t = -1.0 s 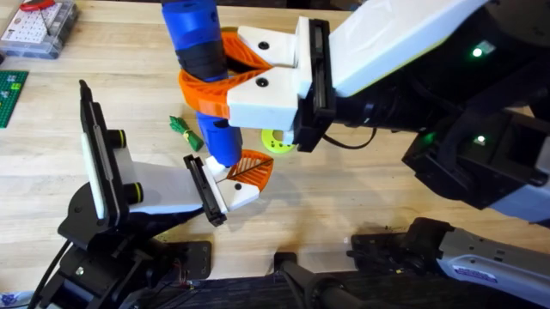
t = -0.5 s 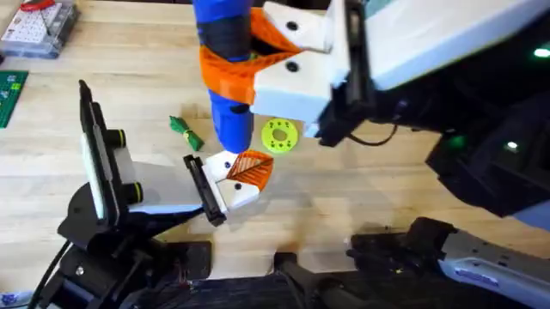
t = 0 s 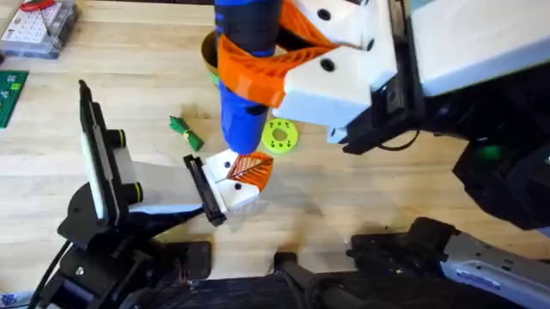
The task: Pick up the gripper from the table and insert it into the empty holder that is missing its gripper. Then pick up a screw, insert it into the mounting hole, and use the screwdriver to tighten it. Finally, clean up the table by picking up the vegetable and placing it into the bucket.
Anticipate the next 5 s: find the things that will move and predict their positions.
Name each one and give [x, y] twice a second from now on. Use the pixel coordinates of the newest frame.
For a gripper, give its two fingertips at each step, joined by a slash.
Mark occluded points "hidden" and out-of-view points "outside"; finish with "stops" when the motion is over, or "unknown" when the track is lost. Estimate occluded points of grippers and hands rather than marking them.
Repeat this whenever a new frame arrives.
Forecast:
blue electric screwdriver: [247, 57] [236, 60] [226, 62] [220, 65] [216, 68] [215, 71] [212, 73] [209, 75] [206, 76] stops
right gripper: [219, 50]/[235, 17] [209, 56]/[223, 24] [198, 63]/[210, 31] [192, 67]/[202, 36] [189, 69]/[199, 40] [189, 73]/[198, 45] [187, 76]/[195, 49] [183, 77]/[192, 50] [180, 79]/[189, 52] stops

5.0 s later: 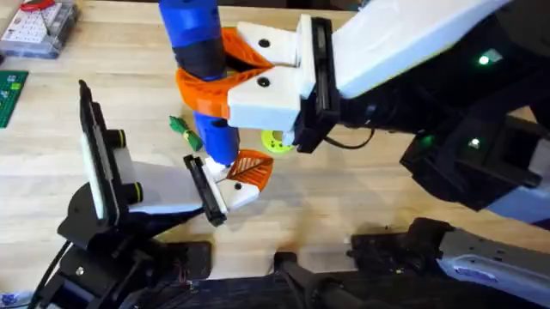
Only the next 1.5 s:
blue electric screwdriver: [204, 77] [205, 79] [205, 79] [235, 52]
right gripper: [179, 80]/[187, 52] [180, 82]/[189, 54] [180, 82]/[189, 55] [211, 33]/[223, 16]

